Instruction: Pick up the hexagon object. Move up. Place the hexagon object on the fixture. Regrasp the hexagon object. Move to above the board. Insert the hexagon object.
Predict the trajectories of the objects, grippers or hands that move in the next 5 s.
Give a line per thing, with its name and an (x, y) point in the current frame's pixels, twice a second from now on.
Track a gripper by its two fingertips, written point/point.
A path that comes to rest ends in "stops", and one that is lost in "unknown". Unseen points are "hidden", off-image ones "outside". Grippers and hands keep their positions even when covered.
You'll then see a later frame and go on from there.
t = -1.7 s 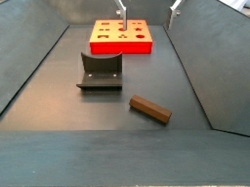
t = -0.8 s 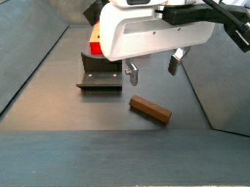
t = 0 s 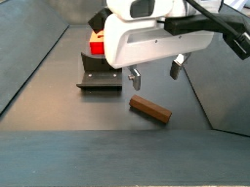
brown hexagonal peg: (150, 109) (150, 109) (150, 109) (150, 109) (150, 109) (150, 106) (152, 98) (155, 84) (161, 61) (149, 38) (127, 24)
gripper: (138, 87)/(170, 78) (141, 94)/(171, 84) (130, 110)/(156, 97) (135, 113)/(150, 104) (136, 112)/(147, 105) (136, 109)/(147, 103) (137, 100)/(148, 94) (138, 87)/(150, 81) (140, 64)/(153, 59) (132, 41)/(148, 38) (116, 24)/(130, 24)

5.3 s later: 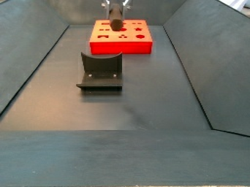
brown hexagonal peg: (116, 18) (108, 16) (101, 18) (100, 21) (101, 34) (101, 59) (101, 65) stops
gripper: (109, 18)/(122, 19) (101, 15)/(114, 16) (93, 18)/(108, 19) (93, 17)/(108, 17) (94, 30)/(108, 30) (94, 56)/(107, 55) (95, 63)/(107, 63) (85, 58)/(113, 57) (81, 38)/(112, 37) (80, 13)/(113, 12) (82, 6)/(114, 4)

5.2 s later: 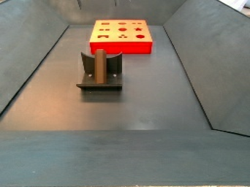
brown hexagonal peg: (101, 66) (101, 66) (101, 66) (101, 66) (101, 66) (101, 66) (101, 66) (101, 66) (101, 61) (100, 52) (100, 43)
gripper: (81, 6)/(114, 4) (81, 8)/(114, 5) (81, 7)/(115, 5) (82, 6)/(117, 5) (81, 5)/(117, 3) (84, 14)/(118, 11) (88, 39)/(119, 36) (89, 57)/(118, 54) (89, 64)/(117, 61) (96, 61)/(109, 60) (93, 44)/(107, 41)

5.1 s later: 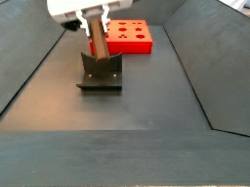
brown hexagonal peg: (100, 41) (95, 19) (91, 1) hidden hidden hidden hidden hidden hidden hidden (141, 20)
gripper: (92, 39)/(107, 36) (86, 13)/(103, 9) outside outside outside outside outside outside outside (135, 10)/(145, 10) (135, 18)/(145, 19)

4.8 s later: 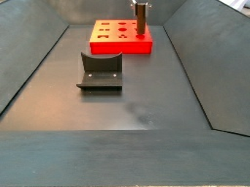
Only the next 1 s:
brown hexagonal peg: (141, 19) (140, 23) (138, 27)
gripper: (135, 15)/(145, 15) (134, 18)/(144, 19) (132, 23)/(142, 24)

